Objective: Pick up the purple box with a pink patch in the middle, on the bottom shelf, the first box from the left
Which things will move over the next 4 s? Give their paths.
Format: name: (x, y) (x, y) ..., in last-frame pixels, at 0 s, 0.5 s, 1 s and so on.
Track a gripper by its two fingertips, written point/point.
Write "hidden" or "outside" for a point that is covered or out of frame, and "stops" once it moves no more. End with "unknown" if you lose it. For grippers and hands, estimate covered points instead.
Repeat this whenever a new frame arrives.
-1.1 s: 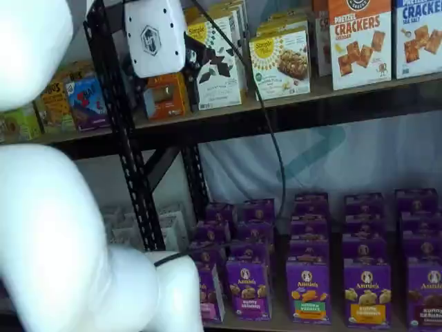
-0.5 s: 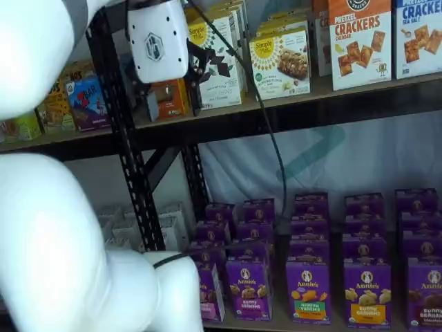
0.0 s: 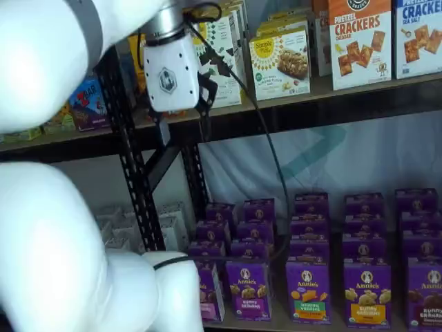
gripper: (166, 137)/(204, 134) (173, 167)/(208, 166) (183, 200)/(216, 200) (191, 234)/(222, 235) (193, 260)/(223, 261) (198, 280)/(226, 280) (196, 293)/(223, 295) (193, 299)/(219, 300) (196, 296)/(220, 297)

